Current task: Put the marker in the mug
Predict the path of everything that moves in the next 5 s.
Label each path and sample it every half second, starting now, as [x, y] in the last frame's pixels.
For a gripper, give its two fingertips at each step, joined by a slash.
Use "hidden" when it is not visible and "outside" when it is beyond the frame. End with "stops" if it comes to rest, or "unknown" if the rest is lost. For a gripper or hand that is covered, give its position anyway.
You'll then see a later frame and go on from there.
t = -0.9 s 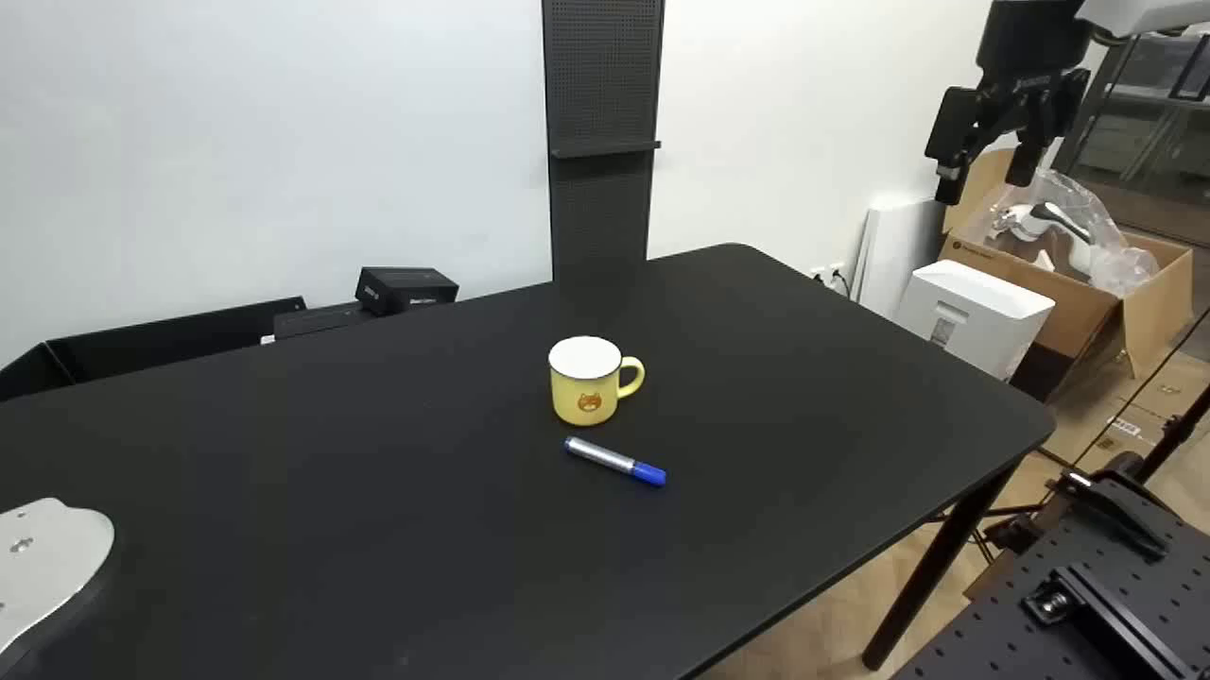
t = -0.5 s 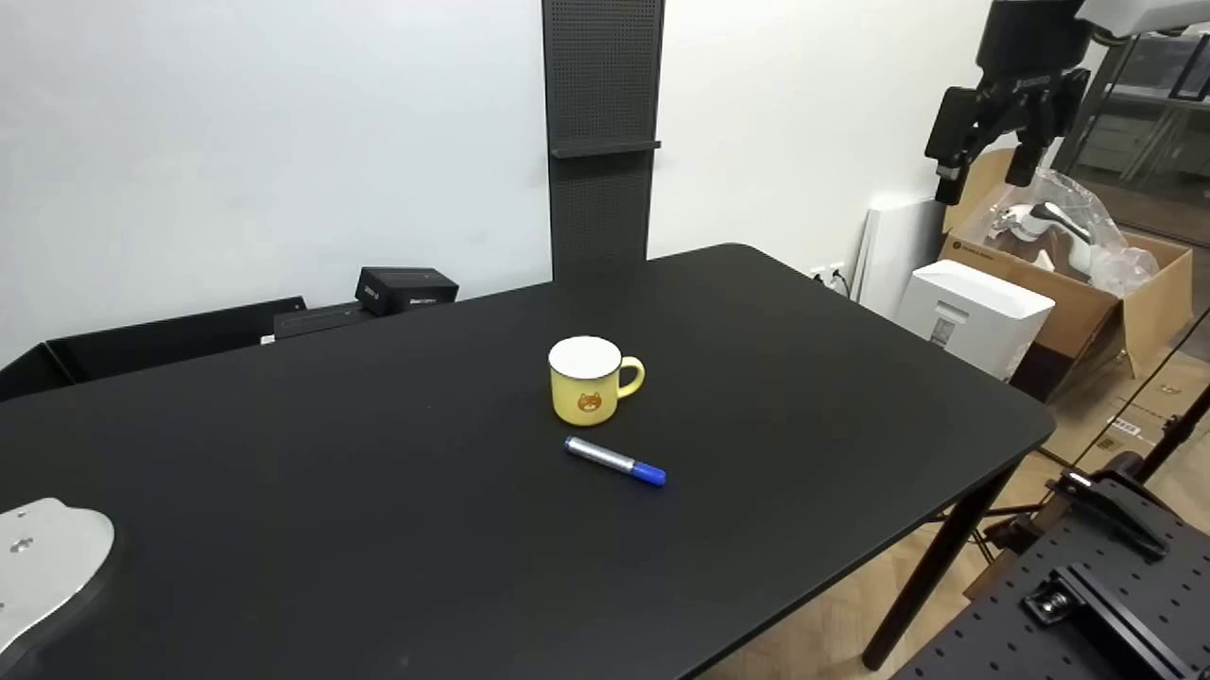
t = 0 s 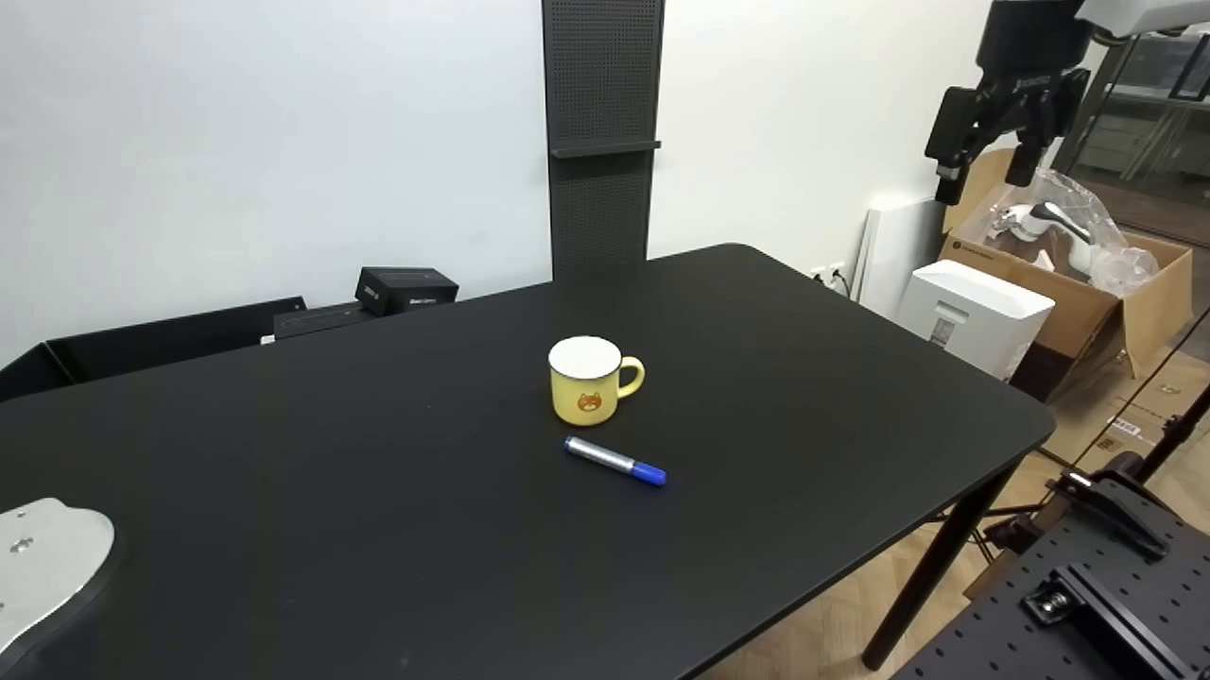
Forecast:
gripper: [1016, 182]/[950, 199] [931, 220]/[882, 239] [837, 288]/[808, 312] [798, 261]/[764, 289] [729, 335]/[708, 386] [724, 345]/[706, 399] [683, 391]/[660, 450] [661, 404]/[634, 461] [667, 388]/[628, 438] [642, 448]/[594, 496] [619, 458]/[589, 485]

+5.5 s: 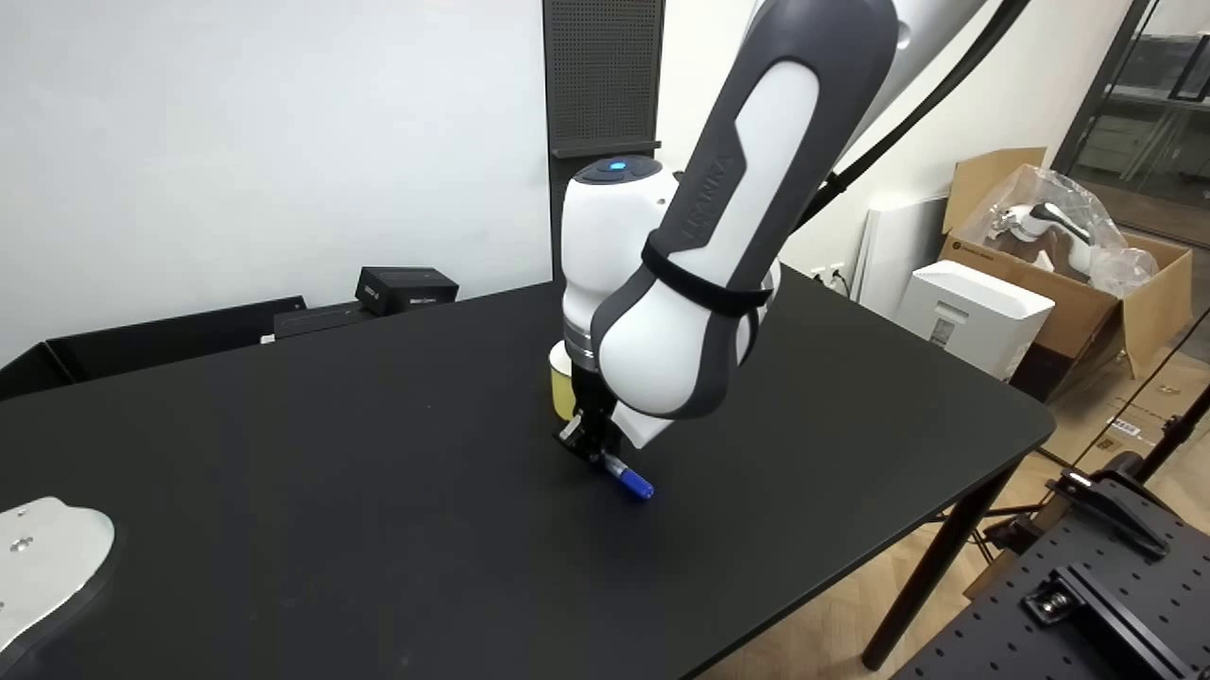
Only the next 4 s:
silver marker with blue cap: [614, 467] [612, 421] [657, 355] [672, 333] [650, 337] [629, 342] [615, 350] [605, 360] [596, 370]
gripper: [608, 456]/[596, 465] [601, 413]/[589, 422] [648, 352]/[635, 360] [672, 337]/[658, 344] [649, 344]/[634, 349] [630, 352]/[616, 357] [612, 349]/[598, 353] [604, 354]/[589, 358] [614, 343]/[571, 353]

